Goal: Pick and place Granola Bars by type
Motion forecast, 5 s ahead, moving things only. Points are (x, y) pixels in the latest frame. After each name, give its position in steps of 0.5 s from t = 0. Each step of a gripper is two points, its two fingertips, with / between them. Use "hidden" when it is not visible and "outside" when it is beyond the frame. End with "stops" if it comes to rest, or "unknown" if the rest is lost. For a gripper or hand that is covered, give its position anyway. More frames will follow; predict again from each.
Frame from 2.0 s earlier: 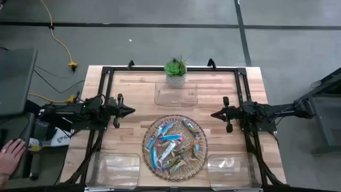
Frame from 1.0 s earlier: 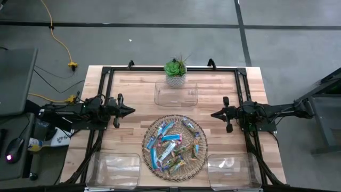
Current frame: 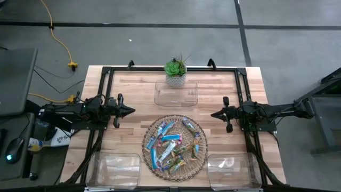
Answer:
right gripper: (210, 115)/(210, 116) (210, 115)/(210, 116) (210, 114)/(210, 115) (211, 114)/(211, 115) (210, 110)/(210, 111) (208, 102)/(208, 103) (206, 94)/(206, 95) (204, 93)/(204, 95) (200, 105)/(200, 106) (197, 115)/(196, 116) (195, 119)/(192, 121)

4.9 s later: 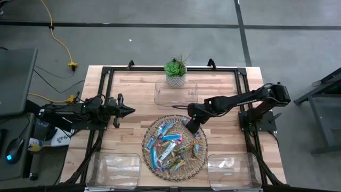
right gripper: (195, 119)/(192, 122) (196, 117)/(189, 120) (186, 116)/(178, 121) (189, 120)/(180, 127) (191, 122)/(181, 129) (191, 123)/(182, 129) (192, 124)/(183, 130) (193, 124)/(185, 130) (191, 126)/(187, 129) (190, 126)/(187, 128) (186, 123)/(183, 125)

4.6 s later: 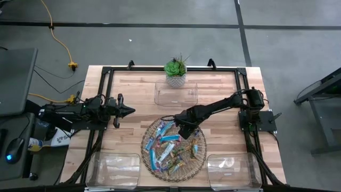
dark blue and silver granola bar: (190, 127) (184, 123) (178, 118) (178, 95) (177, 71) (178, 59) (172, 67) (174, 80) (177, 94) (178, 98) (178, 100)
right gripper: (190, 126)/(186, 128) (185, 122)/(182, 124) (181, 118)/(178, 121) (180, 96)/(177, 99) (178, 74)/(176, 77) (179, 61)/(176, 64) (174, 67)/(172, 70) (175, 78)/(174, 82) (177, 92)/(177, 95) (178, 96)/(178, 100) (179, 95)/(178, 103)

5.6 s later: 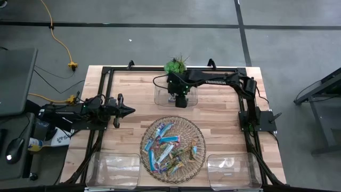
right gripper: (175, 91)/(173, 99) (160, 100)/(163, 106) (159, 109)/(163, 114) (158, 115)/(162, 121) (157, 121)/(162, 126) (156, 127)/(162, 131) (154, 130)/(160, 134) (152, 133)/(158, 137) stops

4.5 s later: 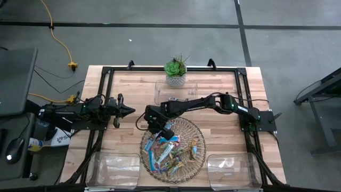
blue and purple granola bar: (158, 132) (158, 132) (158, 132) (158, 132) (158, 132) (159, 130) (156, 122) (156, 109) (160, 100) (169, 91) (178, 82)
right gripper: (152, 133)/(157, 138) (152, 133)/(156, 138) (152, 133)/(156, 139) (153, 133)/(157, 137) (155, 132)/(158, 135) (157, 130)/(160, 133) (152, 122)/(155, 124) (152, 109)/(154, 112) (157, 99)/(158, 103) (167, 89)/(167, 93) (177, 80)/(177, 84)

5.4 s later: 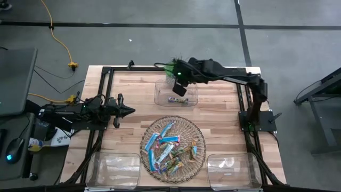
blue and purple granola bar: (179, 80) (181, 84) (180, 89) (180, 92) (180, 97) (179, 98) (178, 99) (178, 99) hidden hidden hidden
right gripper: (178, 78)/(178, 82) (180, 82)/(180, 85) (178, 87)/(177, 91) (178, 90)/(178, 93) (178, 94)/(178, 98) (178, 96)/(178, 101) (176, 92)/(174, 100) (173, 95)/(172, 102) (171, 108)/(176, 111) (169, 122)/(179, 122) (168, 138)/(176, 142)

